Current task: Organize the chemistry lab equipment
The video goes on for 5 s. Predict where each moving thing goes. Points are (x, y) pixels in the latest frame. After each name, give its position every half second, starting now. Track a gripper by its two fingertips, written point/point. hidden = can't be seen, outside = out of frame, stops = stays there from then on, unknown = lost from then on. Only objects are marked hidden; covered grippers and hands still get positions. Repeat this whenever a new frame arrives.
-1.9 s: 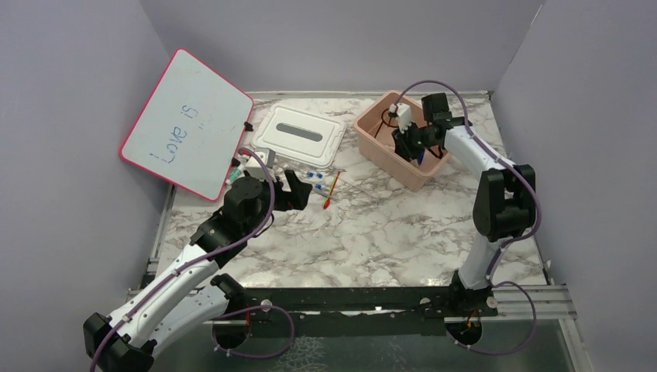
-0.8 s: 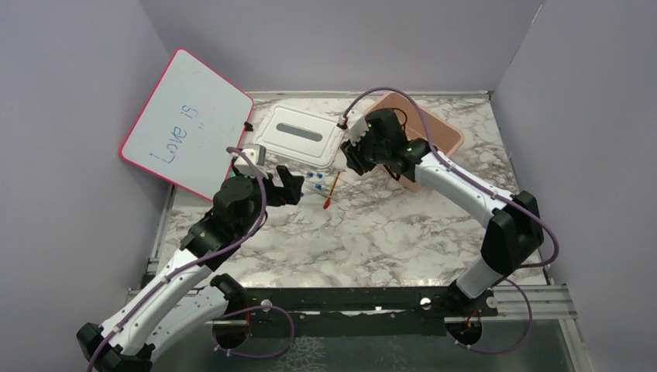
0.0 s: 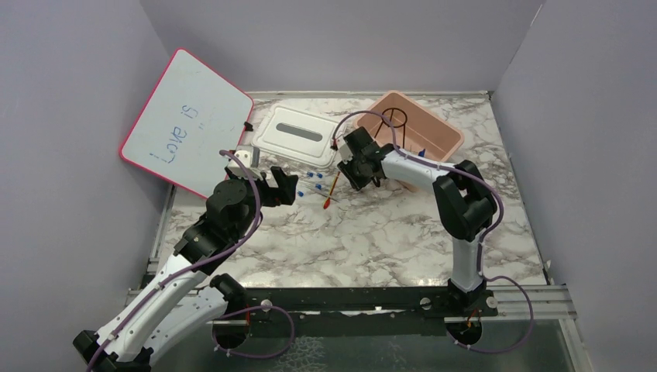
robot's right gripper: (353, 186)/(359, 181) (353, 189)/(354, 188) (353, 183)/(353, 182) (368, 132)/(368, 132) (394, 132)/(394, 132) (390, 155)/(390, 155) (387, 159)/(390, 157) (389, 141)/(394, 137) (348, 149)/(355, 144) (325, 196)/(333, 192) (321, 194)/(326, 190)

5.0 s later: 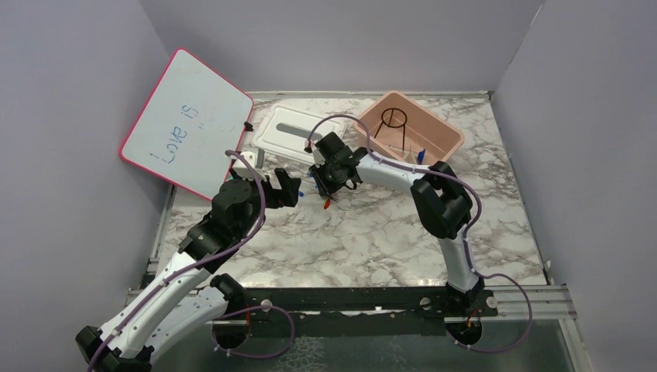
red and yellow measuring spoons: (332, 190) (331, 194) (336, 198) (342, 202) stops
metal tweezers: (322, 193) (325, 194) (325, 181) (325, 166) (351, 135) (389, 126) (398, 142) (396, 151) (398, 155) hidden hidden
robot's left gripper: (271, 176)/(299, 179) (271, 176)/(300, 179) (270, 176)/(299, 178) (270, 176)/(299, 178) (274, 178)/(302, 182) (280, 178)/(307, 183) (291, 186)/(316, 193) (298, 194)/(322, 200) (304, 195)/(328, 199) (319, 192)/(338, 193) (318, 192)/(336, 192)
robot's right gripper: (321, 195)/(326, 191) (321, 195)/(322, 194) (324, 195)/(325, 194) (322, 178)/(323, 177) (361, 132)/(362, 132) (407, 124)/(407, 124) (397, 144)/(398, 144) (392, 152)/(393, 151) (392, 159)/(395, 157) (395, 146)/(400, 144) (352, 171)/(359, 168)

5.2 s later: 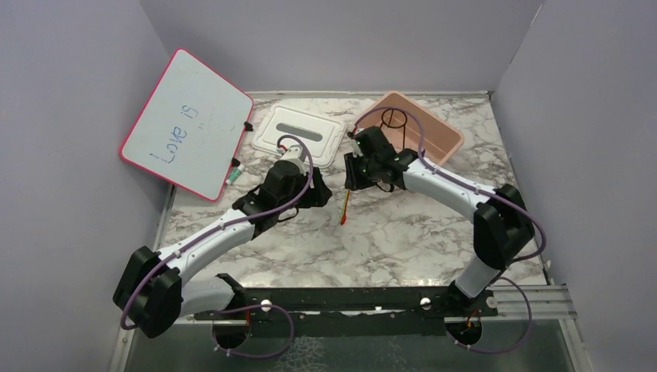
red and yellow measuring spoons: (345, 204) (345, 204) (346, 204) (348, 194) (370, 156) (407, 126) (406, 147) (403, 156) hidden hidden hidden
robot's left gripper: (313, 192)/(331, 192) (305, 187)/(324, 187) (303, 187)/(323, 187) (303, 187)/(323, 186) (300, 186)/(321, 186) (300, 186)/(321, 186) (299, 182)/(320, 183) (297, 180)/(319, 180) (289, 180)/(312, 179) (260, 155)/(289, 151) (237, 148)/(270, 143)
robot's right gripper: (347, 185)/(354, 183) (343, 201)/(351, 200) (344, 202)/(346, 202) (345, 199)/(346, 198) (364, 145)/(365, 145) (415, 115)/(415, 115) (400, 140)/(400, 140) (397, 153)/(399, 152) (399, 142)/(404, 139) (353, 141)/(361, 135) (304, 198)/(313, 191)

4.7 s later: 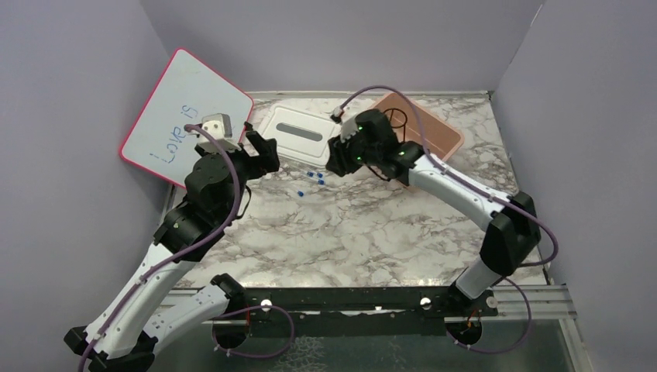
blue-capped test tube: (292, 190) (292, 190) (292, 190) hidden hidden hidden hidden (331, 175) hidden hidden hidden
robot's left gripper: (243, 145)/(275, 140) (236, 151)/(269, 146) (228, 153)/(264, 148) (235, 157)/(269, 151) (271, 174)/(301, 167) (313, 184)/(329, 178) (324, 184)/(326, 183) (326, 167)/(327, 165) (327, 138)/(328, 137) (328, 138)/(329, 136) (286, 154)/(299, 137)
robot's right gripper: (327, 167)/(336, 160) (299, 196)/(308, 189) (293, 193)/(299, 187) (302, 195)/(304, 193) (328, 204)/(330, 202) (327, 197)/(328, 194) (325, 195)/(326, 193) (332, 171)/(340, 167) (334, 149)/(335, 153) (331, 145)/(331, 147) (324, 144)/(326, 145)

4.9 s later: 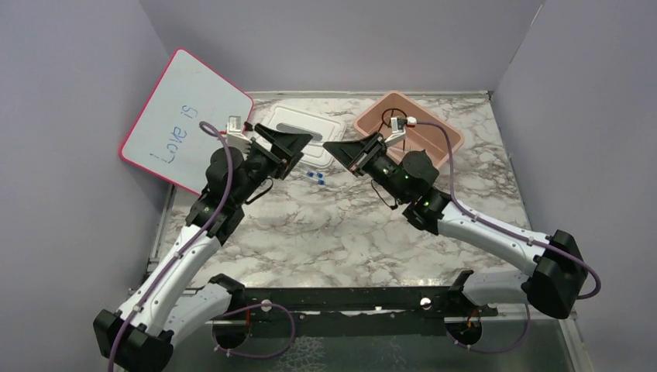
robot's left gripper: (302, 150)/(310, 135) (215, 145)/(246, 130) (167, 140)/(205, 123) (158, 142)/(197, 125) (158, 142)/(197, 125) (160, 142)/(199, 125) (165, 142)/(204, 126) (167, 142)/(206, 126) (172, 141)/(211, 126) (176, 140)/(215, 126) (179, 141)/(218, 127)
robot's right gripper: (326, 143)/(327, 144) (300, 168)/(303, 167) (279, 206)/(282, 203) (280, 209)/(282, 207) (281, 210)/(284, 207) (287, 212)/(289, 210) (289, 212)/(292, 210) (296, 212)/(298, 210) stops

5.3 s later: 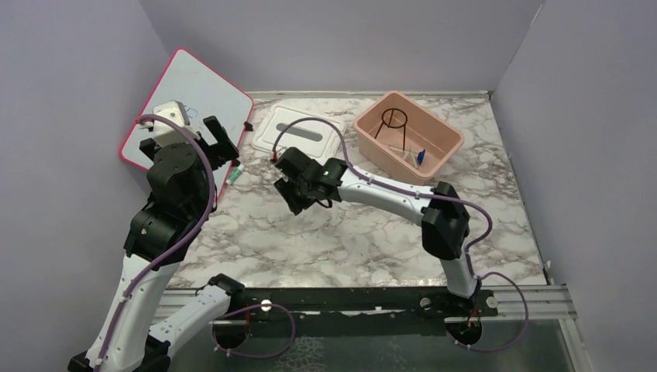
robot's left gripper: (184, 140)/(222, 127) (235, 157)/(268, 150) (262, 167)/(286, 160) (262, 169)/(285, 162) (266, 172)/(288, 165) (286, 171)/(307, 163) (308, 174)/(313, 171) (310, 170)/(311, 170) (311, 147)/(311, 147) (310, 136)/(310, 135) (305, 141)/(310, 135)
robot's right gripper: (293, 207)/(304, 199) (319, 180)/(330, 176) (318, 186)/(326, 181) (313, 183)/(320, 178) (321, 190)/(322, 188) (321, 175)/(322, 173) (315, 181)/(316, 179) (315, 183)/(317, 178) (319, 155)/(325, 155) (317, 144)/(316, 145) (316, 149)/(316, 150)

